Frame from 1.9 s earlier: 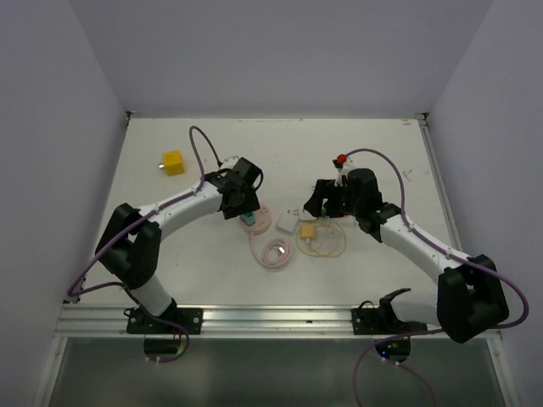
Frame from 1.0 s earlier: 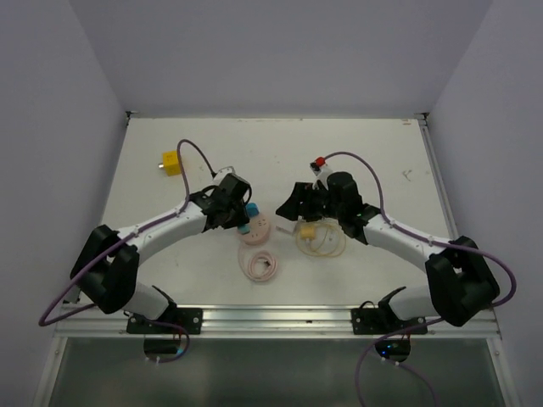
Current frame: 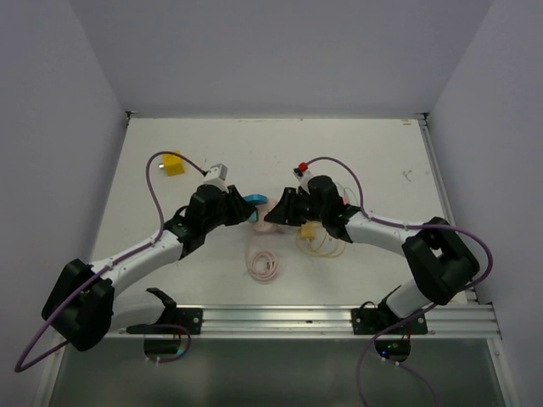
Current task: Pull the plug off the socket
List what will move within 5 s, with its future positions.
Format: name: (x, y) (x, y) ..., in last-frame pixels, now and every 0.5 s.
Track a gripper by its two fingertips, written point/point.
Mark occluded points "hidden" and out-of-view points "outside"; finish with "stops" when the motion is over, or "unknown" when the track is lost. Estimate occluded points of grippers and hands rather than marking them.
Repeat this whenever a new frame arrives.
round pink socket with cord: (265, 216) (271, 215) (273, 215) (272, 215) (267, 215) (284, 209) (287, 203) (294, 207) (298, 213) (300, 218) (305, 215)
small teal plug: (252, 216) (259, 215) (260, 215) (259, 215) (251, 215) (242, 220) (237, 215) (259, 200) (285, 190) (290, 196) (290, 197)
flat blue square plug: (255, 199) (261, 200) (261, 200) (260, 200) (252, 201) (272, 193) (276, 188) (282, 194) (285, 200) (287, 206) (291, 206)
robot's left gripper: (247, 208)/(254, 207) (247, 210)/(261, 208) (256, 214)/(262, 214) (255, 215)/(261, 214) (246, 218)/(252, 217) (239, 223)/(245, 221) (234, 218)/(241, 216) (255, 202)/(260, 200) (283, 193)/(291, 192) (270, 189)/(289, 191) (245, 174)/(267, 187)
robot's right gripper: (266, 218)/(272, 218) (272, 217)/(279, 217) (274, 217)/(280, 217) (274, 216)/(281, 216) (268, 216)/(275, 216) (284, 210)/(292, 211) (288, 206)/(295, 206) (295, 213)/(302, 212) (298, 217)/(305, 216) (302, 222)/(309, 221) (309, 217)/(317, 215)

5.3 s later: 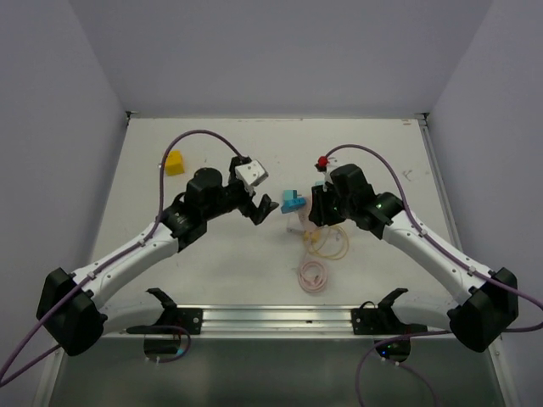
round pink socket with cord: (308, 213) (309, 216) (310, 218) (313, 215) (318, 210) (323, 204) (327, 204) (315, 205) (294, 206) (253, 190) (204, 168)
flat blue square plug: (294, 205) (294, 208) hidden hidden hidden (273, 219) (278, 204) (279, 208) (279, 212) stops
robot's left gripper: (258, 178)/(277, 203) (278, 198)/(290, 223) (292, 201)/(299, 217) (293, 210)/(295, 215) (281, 224)/(283, 228) (273, 219)/(276, 222) (282, 197)/(285, 198) (280, 204)/(286, 206) (256, 198)/(278, 200) (168, 164)/(197, 158) (148, 180)/(180, 174)
robot's right gripper: (311, 217)/(320, 214) (312, 219)/(320, 215) (312, 221)/(320, 218) (311, 222)/(319, 219) (322, 219)/(331, 217) (327, 209)/(336, 207) (329, 212)/(337, 209) (320, 213)/(327, 207) (301, 212)/(307, 207) (256, 196)/(261, 193) (207, 171)/(212, 171)

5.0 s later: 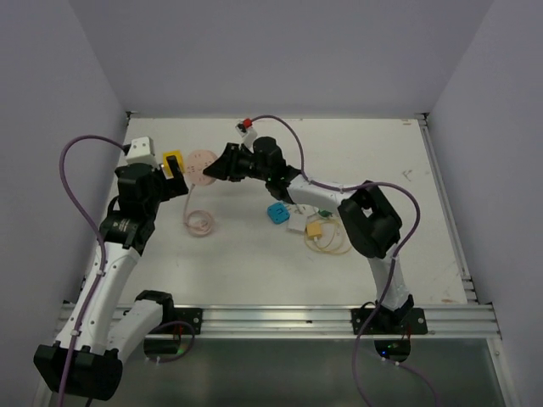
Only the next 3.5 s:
robot's left gripper: (149, 181)/(181, 175) (154, 186)/(186, 181) (156, 190)/(188, 185) (149, 185)/(182, 179) (117, 174)/(155, 166) (99, 182)/(140, 171) (103, 193)/(143, 182) (105, 197)/(143, 186)
robot's right gripper: (205, 171)/(211, 171) (199, 174)/(209, 176) (217, 178)/(235, 181) (277, 131)/(304, 133) (362, 137)/(398, 141) (412, 176)/(452, 183) (410, 198)/(448, 205) (408, 199)/(446, 205)

